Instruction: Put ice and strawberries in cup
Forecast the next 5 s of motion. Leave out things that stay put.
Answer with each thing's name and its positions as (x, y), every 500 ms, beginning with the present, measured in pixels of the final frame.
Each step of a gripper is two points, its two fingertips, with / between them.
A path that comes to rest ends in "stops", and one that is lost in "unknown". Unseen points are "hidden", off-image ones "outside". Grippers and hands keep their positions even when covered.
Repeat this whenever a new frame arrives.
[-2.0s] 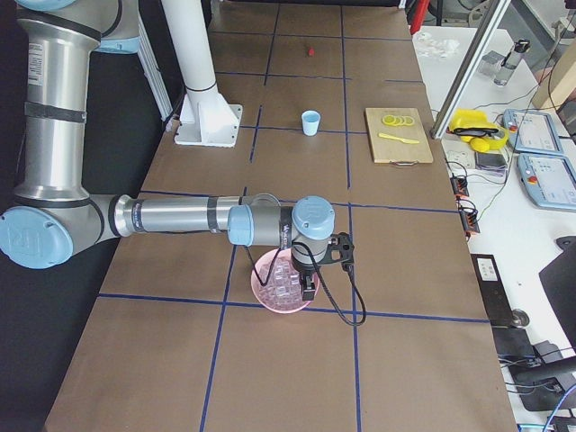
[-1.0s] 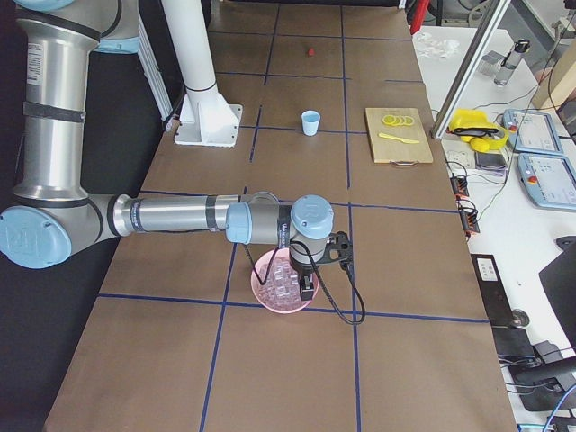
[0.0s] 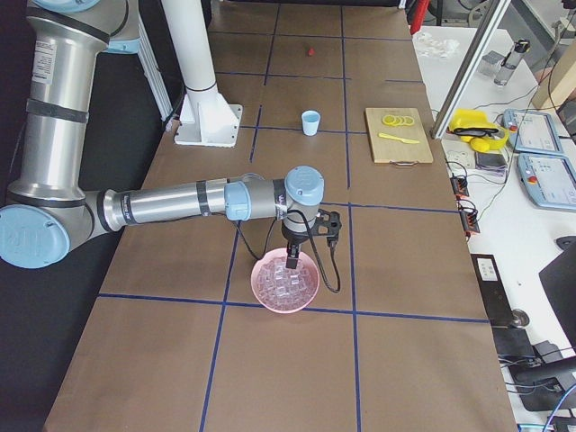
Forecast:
clear ice cube: (280, 275) (280, 275) (280, 275) (280, 275) (280, 275) (280, 275) (282, 266) (285, 253) (291, 232) (308, 166) (314, 115)
left gripper: (292, 267)/(294, 257) (275, 266)/(286, 257) (266, 272)/(284, 266) (266, 275)/(285, 269) (268, 276)/(285, 270) (270, 278)/(286, 271) (274, 268)/(287, 263) (280, 254)/(289, 250) (287, 232)/(293, 229) (305, 166)/(311, 164) (312, 116)/(317, 114)

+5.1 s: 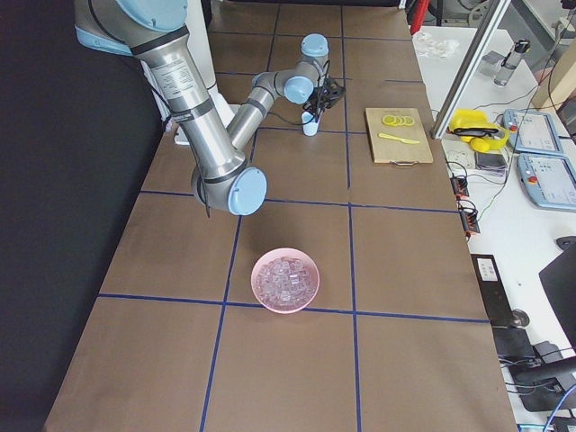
left gripper: (312, 111)/(318, 109) (309, 111)/(314, 109) (306, 114)/(312, 112) (307, 124)/(316, 121) (308, 134)/(319, 130) (302, 181)/(315, 175) (295, 225)/(311, 219) (291, 248)/(309, 246) (288, 272)/(308, 273) (284, 289)/(306, 292) (281, 292)/(303, 295)

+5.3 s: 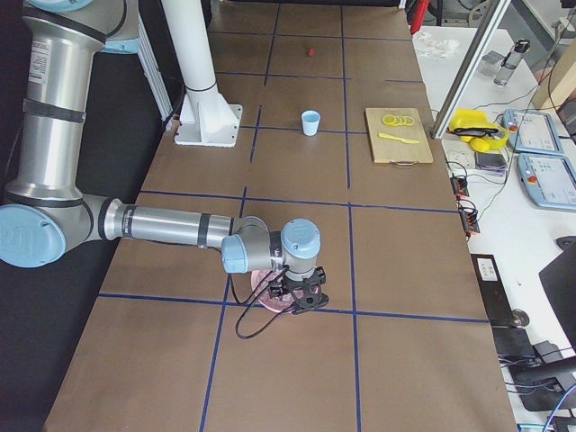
clear ice cube: hidden hidden hidden hidden hidden hidden hidden hidden (304, 249) (312, 207) (318, 159)
left gripper: (279, 293)/(301, 296) (275, 293)/(298, 295) (272, 293)/(294, 293) (272, 293)/(294, 293) (272, 294)/(294, 293) (273, 294)/(293, 293) (278, 291)/(293, 290) (282, 288)/(293, 287) (294, 263)/(302, 262) (308, 208)/(315, 206) (315, 160)/(321, 158)

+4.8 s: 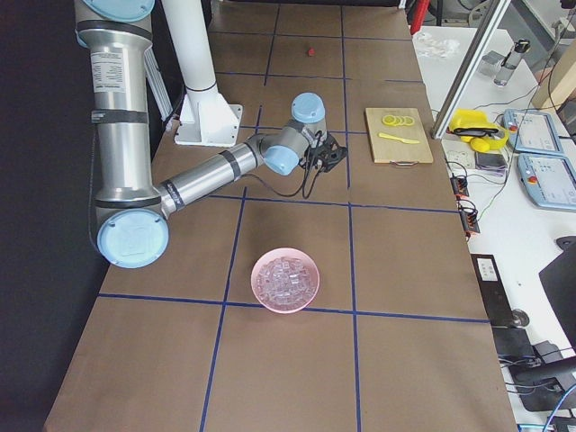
clear ice cube: (320, 168) (316, 148) (313, 128) (311, 112) hidden hidden hidden hidden hidden hidden hidden
left gripper: (316, 169)/(322, 167) (313, 149)/(319, 147) (310, 128)/(316, 126) (308, 117)/(314, 115) (310, 145)/(315, 140) (311, 173)/(317, 165) (306, 224)/(309, 213) (298, 288)/(296, 274) (301, 288)/(298, 276) (298, 290)/(295, 280) (295, 292)/(293, 283)

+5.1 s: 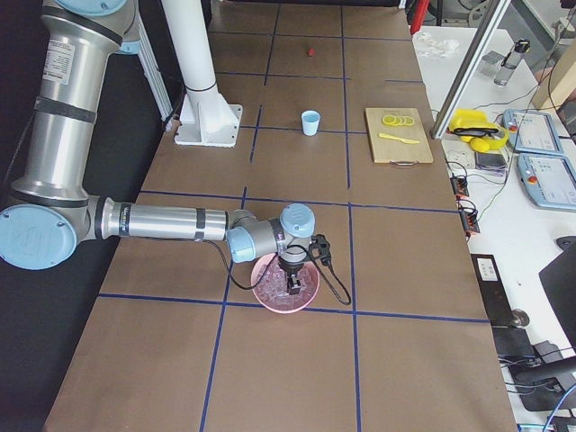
clear ice cube: (294, 288) (296, 286) (300, 269) (306, 237) (308, 185) (311, 134) (310, 115) (309, 113) (308, 111) hidden hidden
left gripper: (294, 293)/(292, 283) (296, 289)/(294, 282) (300, 272)/(298, 265) (305, 240)/(304, 234) (307, 188)/(308, 183) (309, 136)/(312, 132) (309, 117)/(312, 113) (307, 114)/(311, 110) (306, 112)/(310, 108) (305, 112)/(311, 107) (306, 117)/(313, 112)

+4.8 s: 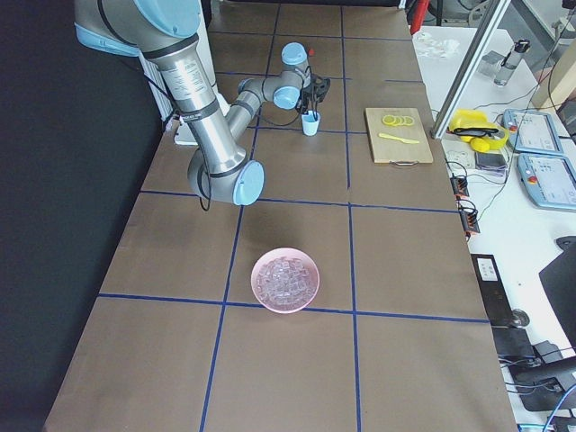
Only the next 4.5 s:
left gripper: (305, 112)/(312, 107) (306, 123)/(314, 118) (308, 135)/(315, 129) (308, 138)/(316, 132) (308, 139)/(316, 132) (308, 139)/(316, 133) (308, 140)/(316, 133) (309, 143)/(316, 136) (309, 151)/(315, 143) (309, 158)/(314, 150)
right gripper: outside outside (313, 45)/(314, 40) (311, 52)/(312, 46) (310, 54)/(311, 50) (310, 54)/(311, 50) (312, 53)/(312, 49) (313, 56)/(313, 53) (312, 72)/(312, 68) (311, 87)/(311, 84)

